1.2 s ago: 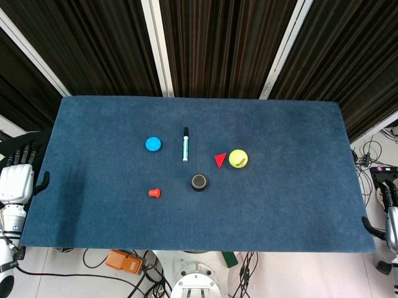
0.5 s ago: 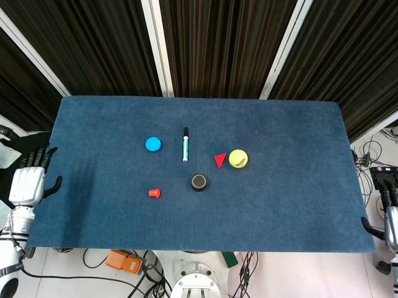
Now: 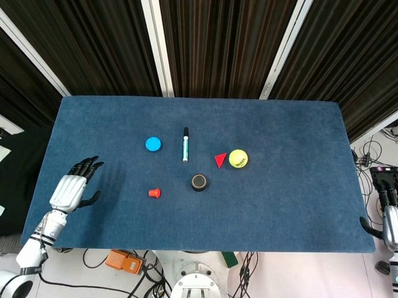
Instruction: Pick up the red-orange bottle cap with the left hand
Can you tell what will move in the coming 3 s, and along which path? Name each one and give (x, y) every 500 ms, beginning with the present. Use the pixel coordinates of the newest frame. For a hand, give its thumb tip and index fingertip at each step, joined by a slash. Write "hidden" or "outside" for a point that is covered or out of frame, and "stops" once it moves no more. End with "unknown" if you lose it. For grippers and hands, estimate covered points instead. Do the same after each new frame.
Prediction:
red-orange bottle cap: (154, 193) (154, 193) (154, 193) (154, 193) (154, 194) (154, 195) (150, 182)
left robot hand: (99, 192)/(102, 163) (124, 197)/(130, 174) (149, 202)/(157, 185) (151, 199)/(157, 187) (151, 198)/(155, 188) (150, 198)/(155, 189) (146, 187)/(150, 176)

